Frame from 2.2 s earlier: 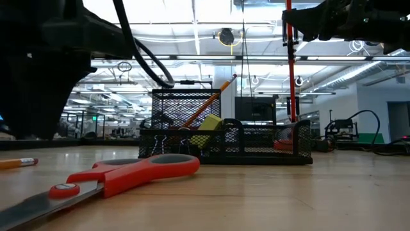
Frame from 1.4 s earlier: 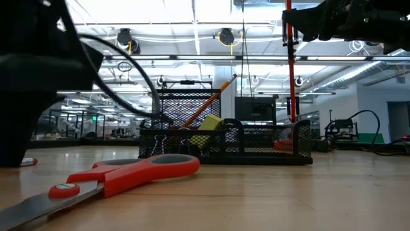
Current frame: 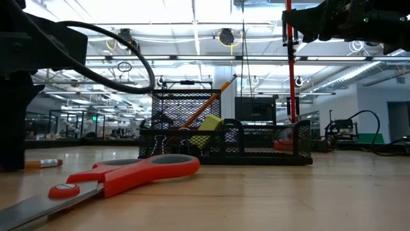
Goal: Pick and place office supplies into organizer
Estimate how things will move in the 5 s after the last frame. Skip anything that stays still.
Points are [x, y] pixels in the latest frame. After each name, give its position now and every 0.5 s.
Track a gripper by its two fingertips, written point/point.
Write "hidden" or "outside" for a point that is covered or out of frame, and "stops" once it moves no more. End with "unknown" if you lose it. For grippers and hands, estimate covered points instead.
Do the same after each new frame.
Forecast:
orange pencil: [27, 165] [40, 165] [49, 144] [98, 63] [177, 28] [206, 59] [201, 77] [195, 88] [195, 103] [198, 103] [201, 102]
robot's left gripper: [22, 182]/[23, 183] [52, 167]/[53, 167] [75, 141]/[76, 141] [144, 50]/[145, 49] outside [234, 35]/[234, 35] [217, 40]/[218, 40] [214, 64]/[214, 64] [217, 85]/[218, 85] [213, 60]/[217, 56] [171, 20]/[173, 12]

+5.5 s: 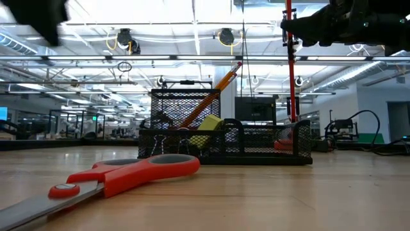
black pen: hidden hidden hidden hidden hidden hidden [36, 143] [100, 80] [158, 35] [200, 28] [205, 48]
robot's left gripper: [56, 45]/[49, 30] outside outside outside outside outside [27, 145]/[28, 145] [120, 58]/[122, 57] [164, 43]/[165, 43] [216, 26]/[217, 26] [207, 49]/[208, 49]

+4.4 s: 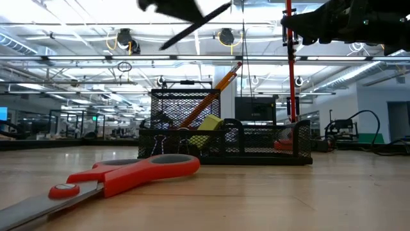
black pen: [195, 26] [210, 41] [192, 71] [198, 84] [202, 92] [195, 107] [191, 116] stops
robot's left gripper: [205, 25]/[206, 25] [212, 40]/[213, 40] [198, 63]/[198, 63] [206, 76]/[207, 76] [210, 85]/[210, 84] [210, 88]/[210, 86] [196, 49]/[197, 45] [52, 43]/[46, 29] outside outside outside

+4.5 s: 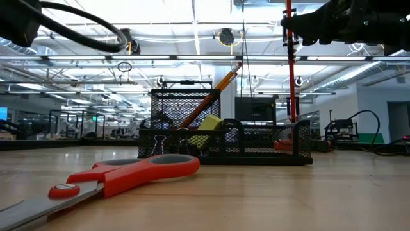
black pen: hidden hidden hidden [9, 169] [68, 92] [144, 34] [190, 34] [197, 52] [195, 79] [193, 105] [192, 116]
robot's left gripper: outside outside outside outside [63, 109]/[63, 108] [172, 22]/[172, 21] [209, 8]/[209, 7] [206, 54]/[206, 53] [210, 80]/[210, 80] [211, 79]/[211, 76] [187, 43]/[187, 38]

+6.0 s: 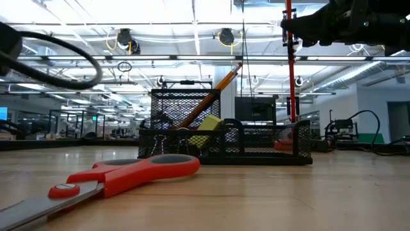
black pen: hidden hidden hidden hidden hidden hidden hidden [59, 103] [155, 17] [193, 46] [197, 85]
robot's left gripper: outside outside outside outside outside outside outside [99, 96]/[99, 95] outside [209, 23]/[209, 22] [214, 68]/[214, 68]

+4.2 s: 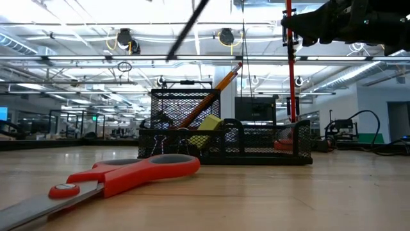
black pen: [190, 24] [195, 62] [199, 101] [194, 108] [190, 116] stops
robot's left gripper: outside [206, 39]/[206, 39] [215, 81]/[215, 81] [213, 85]/[215, 83] [193, 30]/[194, 25] [16, 45]/[10, 32] outside outside outside outside [41, 142]/[41, 143]

